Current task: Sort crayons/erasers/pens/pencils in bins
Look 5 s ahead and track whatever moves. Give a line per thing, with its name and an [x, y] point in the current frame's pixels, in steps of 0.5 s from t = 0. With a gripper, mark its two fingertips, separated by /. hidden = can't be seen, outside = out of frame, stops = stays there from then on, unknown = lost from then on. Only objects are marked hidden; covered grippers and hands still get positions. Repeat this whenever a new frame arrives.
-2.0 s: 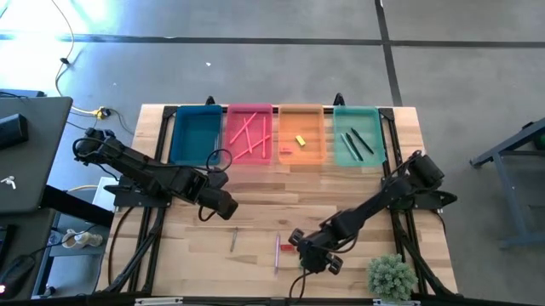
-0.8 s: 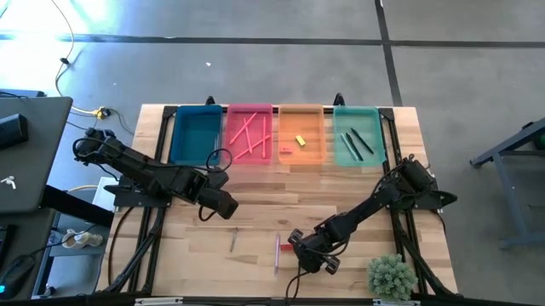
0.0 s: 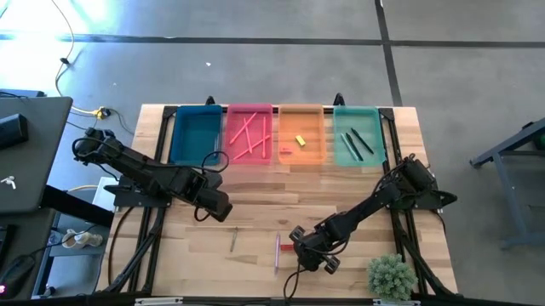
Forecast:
robot's left gripper: [211, 202]/[215, 205] [209, 206]/[214, 209] [208, 209]/[213, 212] [214, 212]/[219, 215] [218, 214]/[223, 218] [221, 217]/[229, 222] [225, 231]/[233, 236] [227, 237]/[235, 242] [225, 237]/[233, 241] [226, 237]/[227, 238] [229, 239]/[230, 240]
robot's right gripper: [308, 258]/[304, 254] [306, 242]/[303, 239] [294, 210]/[292, 206] [292, 167]/[291, 163] [299, 137]/[301, 133] [305, 140]/[308, 137] [304, 143]/[307, 139] [305, 146]/[310, 139] [305, 143]/[310, 136] [312, 133]/[316, 126] [320, 160]/[321, 152]

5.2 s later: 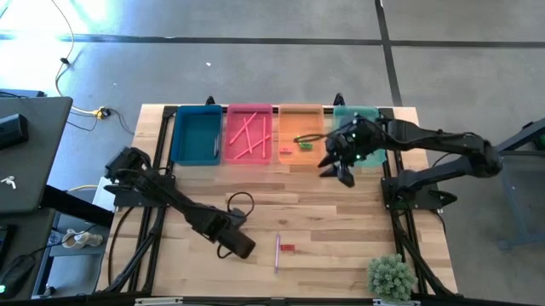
grey crayon: hidden [278, 223] [302, 196] [308, 178] [313, 159] [314, 153] [314, 148] [315, 146] [321, 143] hidden hidden
robot's left gripper: [239, 240]/[239, 240] [276, 226]/[276, 226] [302, 199]/[303, 199] [310, 177]/[310, 177] [315, 160]/[315, 161] [315, 156]/[315, 156] [315, 150]/[315, 151] [314, 149]/[314, 151] [305, 152]/[307, 159] [294, 162]/[296, 168] [287, 166]/[289, 172]
robot's right gripper: [320, 175]/[320, 167] [320, 192]/[317, 183] [321, 179]/[318, 169] [318, 155]/[318, 144] [316, 137]/[319, 128] [312, 143]/[315, 135] [310, 143]/[312, 140] [312, 138]/[312, 138] [324, 133]/[324, 132] [346, 128]/[347, 128] [350, 130]/[351, 130]

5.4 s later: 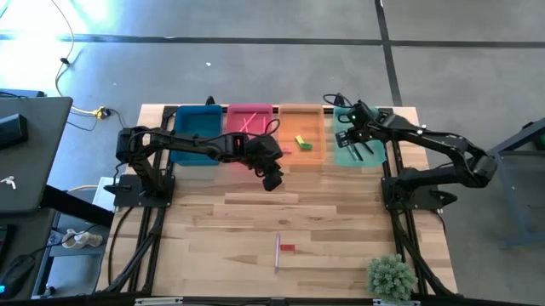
robot's left gripper: [281, 169]/[283, 175] [274, 174]/[277, 179] [267, 184]/[270, 188] [266, 200]/[270, 203] [265, 215]/[270, 216] [289, 216]/[294, 216] [299, 203]/[304, 203] [285, 212]/[291, 213] [278, 220]/[284, 221] [276, 232]/[283, 234] [274, 234]/[281, 236]
robot's right gripper: [350, 135]/[350, 135] [353, 139]/[354, 139] [350, 137]/[354, 137] [346, 128]/[352, 126] [344, 114]/[349, 111] [346, 120]/[351, 116] stops

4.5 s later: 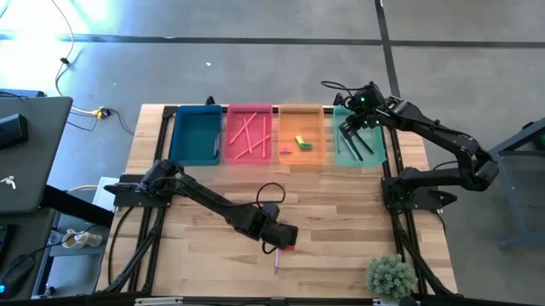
lilac pen: [277, 253] [277, 253] [277, 253] [277, 253] [277, 249] hidden [283, 231] stops
robot's left gripper: [276, 232]/[283, 234] [274, 234]/[281, 236] [273, 238]/[279, 240] [274, 238]/[280, 239] [270, 237]/[273, 238] [273, 233]/[274, 233] [290, 219]/[290, 219] [297, 213]/[297, 213] [314, 210]/[319, 212] [312, 202]/[316, 204] [284, 204]/[285, 204]
robot's right gripper: [347, 121]/[352, 118] [346, 121]/[352, 118] [346, 121]/[352, 117] [346, 121]/[352, 117] [346, 121]/[351, 117] [349, 119]/[354, 115] [355, 131]/[359, 127] [362, 137]/[366, 132] stops

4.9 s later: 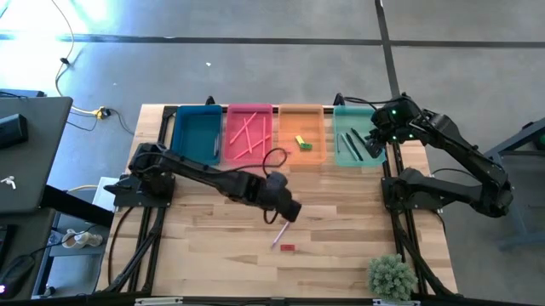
lilac pen: [282, 232] [282, 232] [282, 232] [282, 232] [282, 232] [282, 232] [282, 232] [275, 226] [269, 222] [275, 217] [297, 203]
robot's left gripper: [287, 201]/[289, 202] [284, 206]/[285, 206] [287, 205]/[292, 209] [287, 212]/[294, 217] [288, 218]/[295, 223] [284, 221]/[291, 226] [281, 217]/[286, 223] [275, 213]/[278, 216] [275, 214]/[276, 215] [279, 213]/[280, 214] [302, 206]/[302, 207]

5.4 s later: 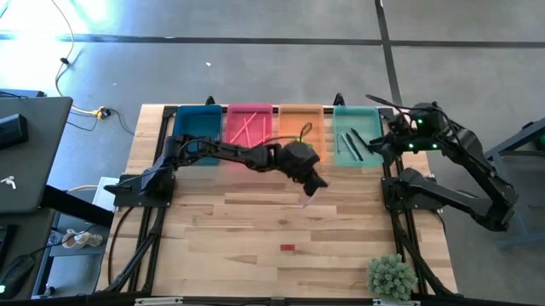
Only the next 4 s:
lilac pen: [315, 192] [320, 174] [325, 155] [328, 140] [328, 136] [328, 136] [328, 136] [333, 136] hidden
robot's left gripper: [326, 186]/[326, 186] [334, 152]/[334, 152] [334, 133]/[334, 133] [333, 126]/[333, 126] [332, 121]/[332, 121] [332, 121]/[332, 122] [332, 122]/[332, 122] [330, 131]/[331, 133] [329, 142]/[330, 146]
robot's right gripper: [366, 146]/[369, 143] [367, 143]/[370, 141] [365, 127]/[367, 127] [348, 126]/[351, 125] [331, 131]/[335, 130] [324, 136]/[327, 134] [326, 136]/[327, 136] [334, 136]/[335, 136] [352, 125]/[353, 125]

